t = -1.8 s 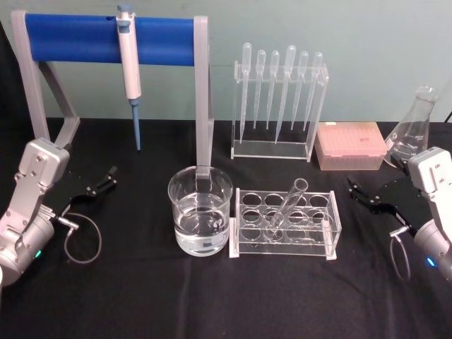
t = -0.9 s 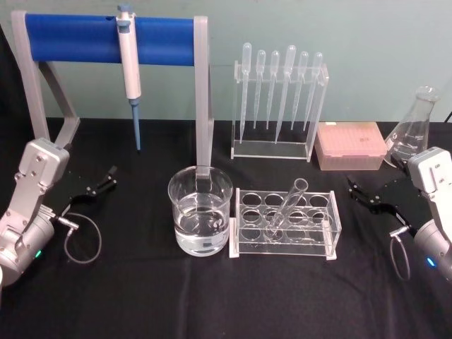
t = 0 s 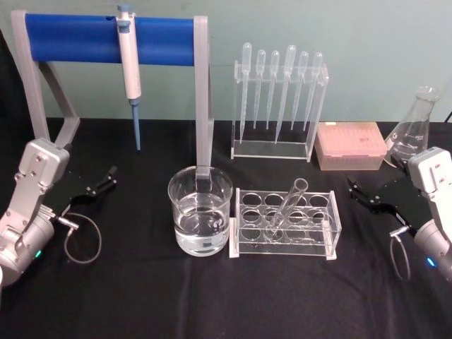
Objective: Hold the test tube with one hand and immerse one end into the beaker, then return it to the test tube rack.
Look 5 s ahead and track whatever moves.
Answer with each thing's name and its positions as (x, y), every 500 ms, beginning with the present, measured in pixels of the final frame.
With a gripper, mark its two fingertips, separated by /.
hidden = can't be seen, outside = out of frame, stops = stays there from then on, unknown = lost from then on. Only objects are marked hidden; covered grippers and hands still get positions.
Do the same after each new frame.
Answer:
glass test tube: (286, 208) (286, 208) (286, 208) (286, 208) (286, 208) (286, 208) (286, 208) (286, 208) (287, 208) (291, 201) (293, 181)
robot's right gripper: (352, 182)/(392, 161) (351, 181)/(391, 160) (359, 163)/(402, 143) (369, 193)/(407, 165) (329, 226)/(357, 189) (287, 217)/(315, 183) (270, 207)/(299, 176) (267, 205)/(295, 175) (273, 198)/(289, 181) (281, 189)/(288, 182) (283, 171)/(291, 163)

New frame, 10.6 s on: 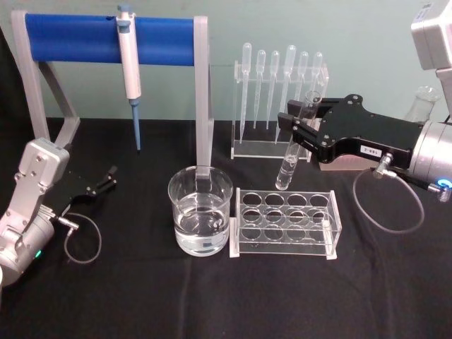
glass test tube: (297, 142) (272, 125) (224, 138) (207, 159) (206, 177) (207, 191) (209, 195) stops
robot's right gripper: (284, 123)/(291, 113) (261, 104)/(268, 94) (202, 116)/(209, 105) (189, 140)/(196, 131) (187, 167)/(193, 157) (193, 178)/(199, 168) (194, 182)/(200, 173) stops

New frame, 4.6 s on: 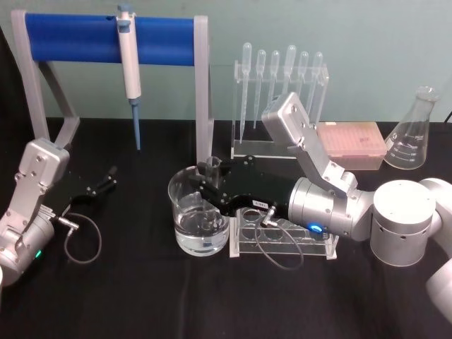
glass test tube: (210, 196) (210, 196) (210, 196) (210, 196) (210, 196) (210, 196) (210, 196) (210, 196) (210, 196) (210, 196) (206, 165)
robot's right gripper: (195, 182)/(201, 173) (195, 182)/(201, 173) (195, 182)/(201, 173) (195, 182)/(201, 173) (195, 182)/(201, 173) (195, 182)/(201, 173) (195, 182)/(201, 173) (195, 182)/(201, 173) (195, 182)/(201, 173) (195, 182)/(201, 173) (190, 149)/(197, 139)

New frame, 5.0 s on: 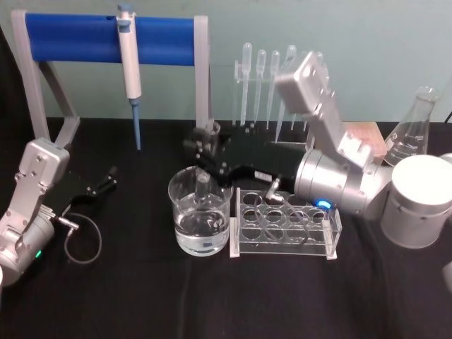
glass test tube: (206, 165) (237, 131) (297, 163) (298, 180) (291, 181) (287, 189) (285, 196) (286, 201) (286, 204) (286, 207) (285, 208)
robot's right gripper: (190, 149)/(197, 139) (224, 113)/(232, 102) (285, 147)/(292, 137) (285, 164)/(292, 155) (277, 165)/(284, 156) (274, 175)/(281, 166) (273, 181)/(280, 173) (273, 187)/(280, 179) (275, 187)/(281, 179) (266, 191)/(286, 167) (288, 147)/(327, 116)

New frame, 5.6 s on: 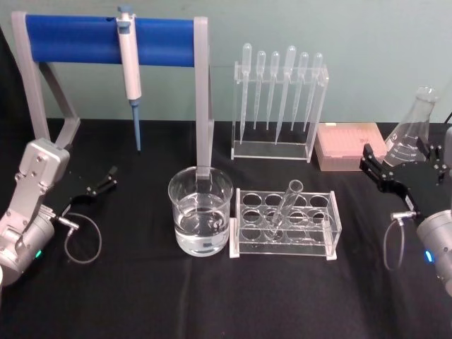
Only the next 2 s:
robot's right gripper: (366, 151)/(417, 142) (360, 159)/(410, 148) stops

